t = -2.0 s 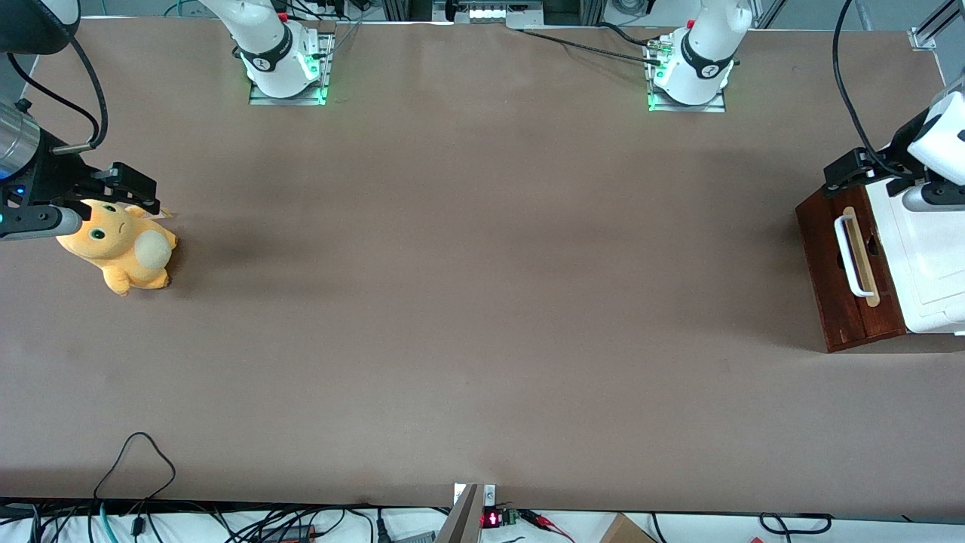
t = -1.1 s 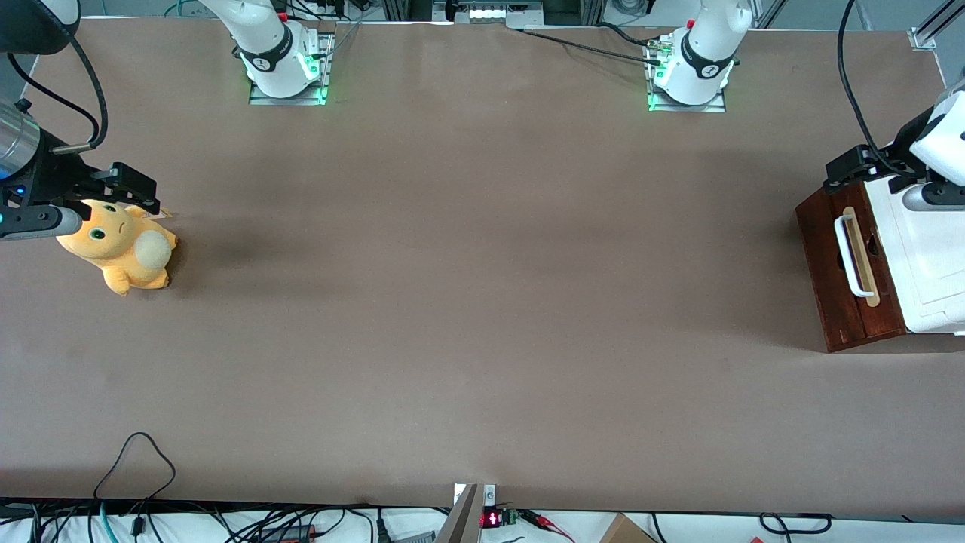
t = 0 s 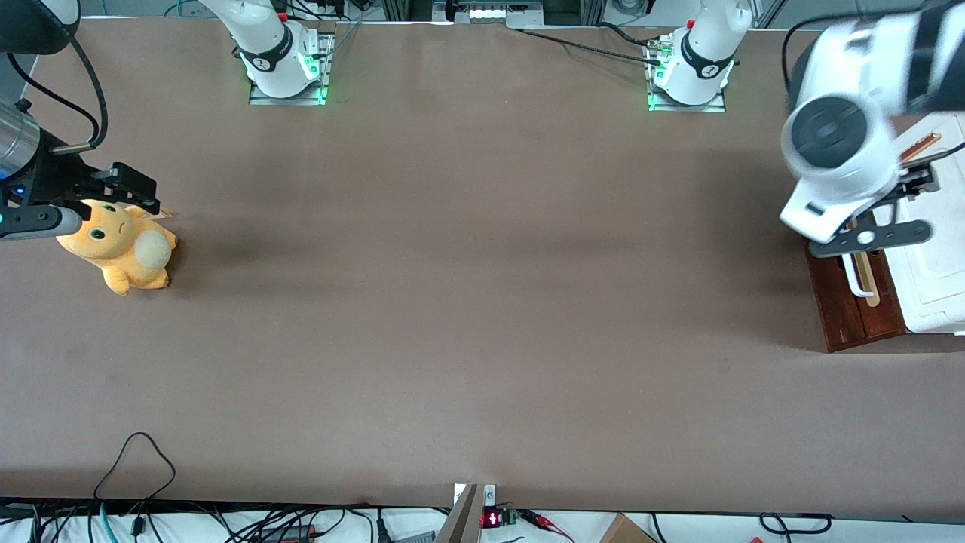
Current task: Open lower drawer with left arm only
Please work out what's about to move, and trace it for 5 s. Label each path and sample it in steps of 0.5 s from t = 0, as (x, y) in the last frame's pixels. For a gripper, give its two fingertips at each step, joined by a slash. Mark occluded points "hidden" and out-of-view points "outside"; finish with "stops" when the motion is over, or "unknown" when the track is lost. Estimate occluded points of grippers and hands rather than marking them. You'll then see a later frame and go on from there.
gripper: (839, 211)/(909, 196) (823, 235)/(868, 214) (821, 256)/(853, 239) (825, 267)/(853, 254) (836, 263)/(859, 252) (841, 263)/(861, 254) (848, 260)/(865, 252) (852, 258)/(863, 252) stops

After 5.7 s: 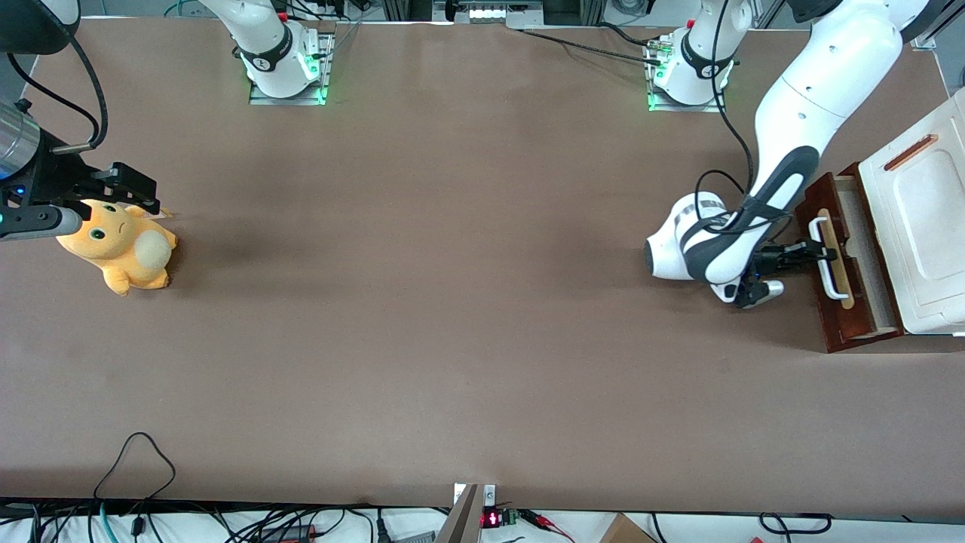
wooden drawer with white handle: (866, 258) (857, 258) (848, 258) (841, 258) stops
gripper: (832, 258)/(838, 255) (814, 260)/(820, 257) (810, 261)/(815, 258) (806, 261)/(811, 258) (775, 273)/(795, 261) (770, 280)/(800, 264) (747, 264)/(793, 248) (744, 232)/(805, 219) (801, 206)/(861, 199) stops

